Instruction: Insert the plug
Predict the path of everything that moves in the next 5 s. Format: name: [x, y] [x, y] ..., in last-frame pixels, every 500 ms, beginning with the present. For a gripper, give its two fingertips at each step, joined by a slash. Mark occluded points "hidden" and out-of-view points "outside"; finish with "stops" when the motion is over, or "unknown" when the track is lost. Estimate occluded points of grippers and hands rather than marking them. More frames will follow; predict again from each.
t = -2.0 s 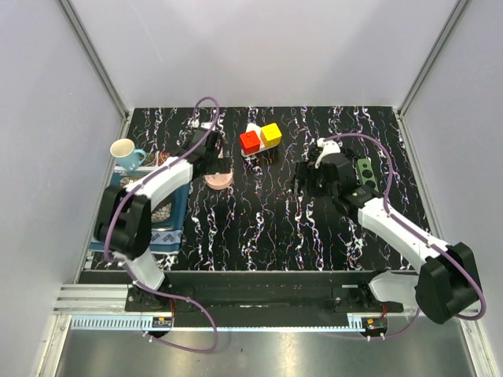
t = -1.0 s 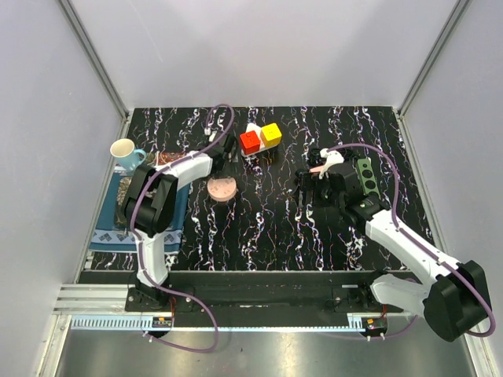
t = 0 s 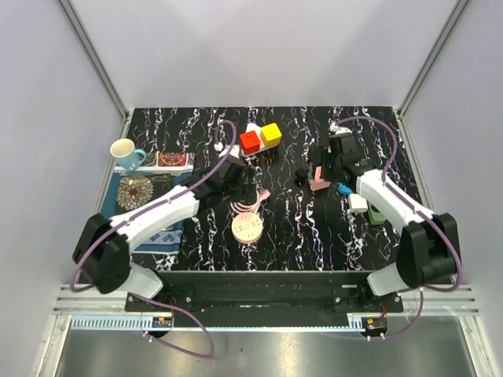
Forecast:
pink cube adapter: [319, 181] [319, 181] [319, 182] [312, 180] [294, 180] [272, 181] [269, 181] [266, 183] [265, 184] [265, 184] [262, 189]
robot's left gripper: [228, 193]/[254, 193] [190, 182]/[218, 187] [183, 187]/[211, 196] [201, 187]/[226, 201] [223, 182]/[243, 202] [248, 178]/[262, 204] [259, 174]/[270, 202] [263, 174]/[271, 195] [262, 174]/[271, 197] stops
robot's right gripper: [311, 173]/[335, 175] [309, 170]/[332, 170] [313, 176]/[328, 175] [310, 175]/[326, 176] [293, 175]/[304, 181] [276, 176]/[280, 181] [275, 177]/[277, 182] [271, 179]/[273, 185] stops

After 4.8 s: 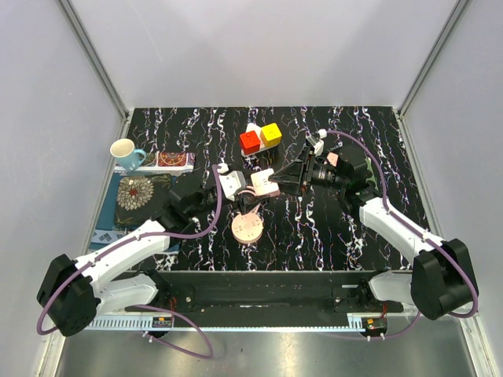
pink cube adapter: [265, 184] [258, 197] [256, 205] [255, 206] [253, 209] [253, 212] [261, 215] [262, 216] [258, 221] [249, 228] [252, 212]
robot's left gripper: [262, 175]/[270, 194] [255, 188]/[262, 207] [255, 197]/[259, 217] [256, 200]/[259, 220] [256, 204]/[258, 224] [236, 193]/[246, 222] [214, 195]/[236, 207] [220, 217]/[242, 220] [210, 213]/[234, 214] [187, 198]/[213, 202] [176, 194]/[204, 201]
robot's right gripper: [269, 179]/[272, 186] [271, 177]/[280, 172] [271, 208]/[278, 181] [259, 222]/[262, 192] [258, 221]/[258, 200] [257, 223]/[258, 204] [262, 217]/[266, 200] [264, 223]/[270, 208] [259, 225]/[265, 211] [248, 233]/[252, 218] [253, 218]/[256, 202]

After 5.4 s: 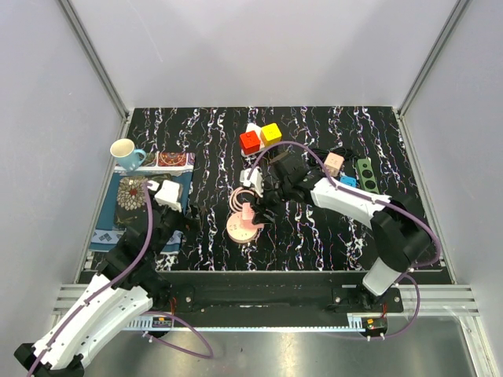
robot's right gripper: [253, 221]/[255, 205] [251, 221]/[252, 206] [251, 222]/[251, 206] [253, 223]/[252, 207] [253, 223]/[251, 207] [254, 224]/[252, 208] [254, 224]/[253, 208] [259, 226]/[259, 204] [248, 222]/[248, 196] [249, 223]/[248, 199] [253, 224]/[252, 208]

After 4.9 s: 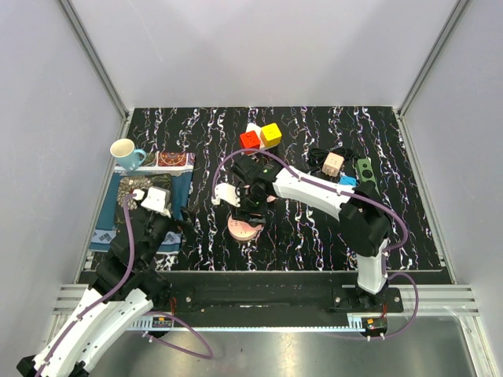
round pink power socket: [243, 225] [243, 225] [243, 225] [243, 225] [243, 225] [243, 225] [243, 225] [248, 224] [277, 219] [282, 217] [282, 217]
pink cube adapter: [251, 218] [251, 218] [251, 218] [251, 218] [251, 218] [251, 218] [251, 218] [256, 216] [286, 206] stops
robot's left gripper: [168, 194]/[197, 202] [169, 194]/[197, 202] [169, 194]/[197, 202] [169, 194]/[198, 203] [169, 194]/[198, 203] [173, 195]/[201, 204] [202, 207]/[226, 214] [241, 217]/[261, 219] [277, 203]/[293, 199] [233, 179]/[254, 183] [192, 186]/[218, 197]
robot's right gripper: [253, 224]/[252, 208] [254, 226]/[253, 209] [254, 228]/[254, 211] [254, 228]/[254, 212] [254, 229]/[255, 212] [250, 231]/[253, 207] [260, 195]/[281, 182] [295, 191]/[320, 193] [315, 184]/[340, 190] [337, 174]/[361, 183] [340, 184]/[364, 193]

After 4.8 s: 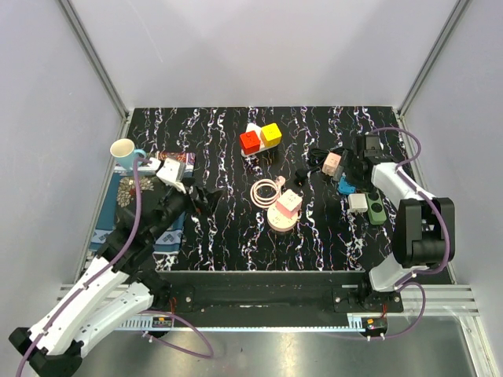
white plug adapter: [358, 203] [358, 203] [358, 203] [358, 204] [357, 204] [352, 203] [346, 202] [332, 197] [303, 194] [281, 211] [276, 217]
robot's left gripper: [197, 179]/[223, 189] [192, 188]/[217, 200] [192, 187]/[218, 200] [192, 187]/[218, 199] [192, 187]/[218, 199] [192, 187]/[218, 199] [193, 187]/[219, 200] [206, 191]/[228, 210] [231, 187]/[242, 217] [264, 201]/[262, 233] [278, 201]/[273, 226]
robot's right gripper: [338, 181]/[362, 189] [340, 192]/[364, 200] [326, 198]/[349, 203] [340, 198]/[366, 203] [341, 200]/[366, 202] [336, 199]/[361, 201] [338, 200]/[353, 203] [331, 191]/[345, 194] [296, 196]/[308, 195] [279, 218]/[287, 211] [276, 227]/[283, 219]

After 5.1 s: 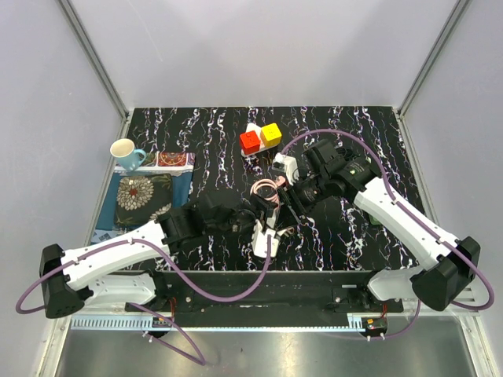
white plug adapter: [275, 218] [274, 221] [271, 228] [263, 235] [255, 232] [255, 222] [265, 212] [272, 204] [276, 199] [277, 194] [277, 192]
robot's left gripper: [278, 206]/[273, 226] [278, 217]/[275, 228] [271, 223]/[270, 233] [256, 232]/[259, 241] [247, 232]/[252, 239] [245, 222]/[251, 229] [258, 212]/[263, 219] [264, 206]/[270, 212] [267, 201]/[273, 207] [268, 197]/[275, 203] [256, 190]/[278, 205]
robot's right gripper: [276, 228]/[283, 220] [276, 229]/[283, 222] [274, 231]/[286, 218] [288, 194]/[310, 189] [281, 194]/[302, 193] [282, 198]/[303, 197] [274, 189]/[288, 189] [277, 191]/[282, 195] [278, 188]/[281, 190] [278, 184]/[280, 186] [280, 185]/[280, 185]

